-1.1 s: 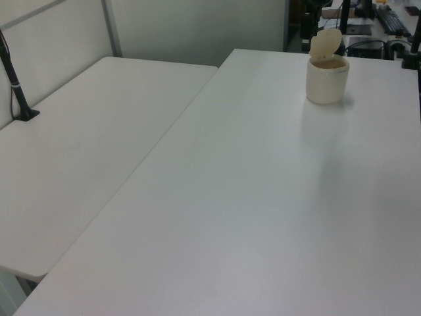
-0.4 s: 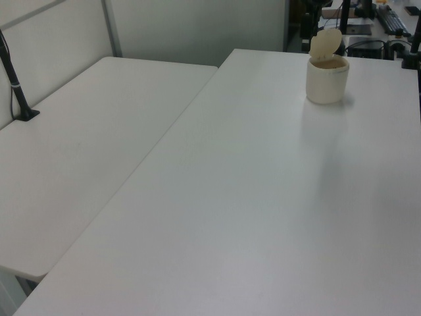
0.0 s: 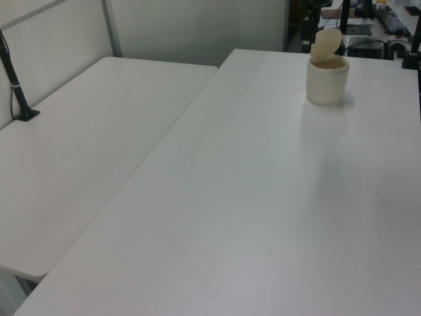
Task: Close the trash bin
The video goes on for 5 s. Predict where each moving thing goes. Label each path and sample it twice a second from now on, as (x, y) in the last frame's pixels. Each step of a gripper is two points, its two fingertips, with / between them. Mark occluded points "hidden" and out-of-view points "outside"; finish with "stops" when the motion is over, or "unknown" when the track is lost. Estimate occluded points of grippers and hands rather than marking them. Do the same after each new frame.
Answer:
cream trash bin lid: (325, 44) (325, 44) (325, 44) (325, 44) (325, 44) (325, 44) (328, 52) (328, 60) stops
gripper: (311, 43)/(306, 52) (308, 49)/(308, 49) (310, 38)/(310, 38) (328, 16)/(328, 16) (334, 14)/(334, 14) (331, 28)/(331, 28) (329, 47)/(329, 47) (328, 62)/(327, 62) (327, 65)/(327, 65) (322, 50)/(322, 50) (315, 33)/(315, 33)

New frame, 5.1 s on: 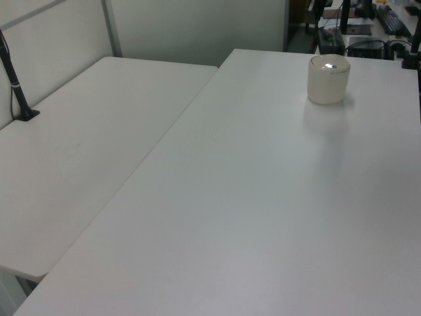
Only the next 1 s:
gripper: (312, 36)/(312, 36) (305, 45)/(305, 45) (307, 41)/(304, 47)

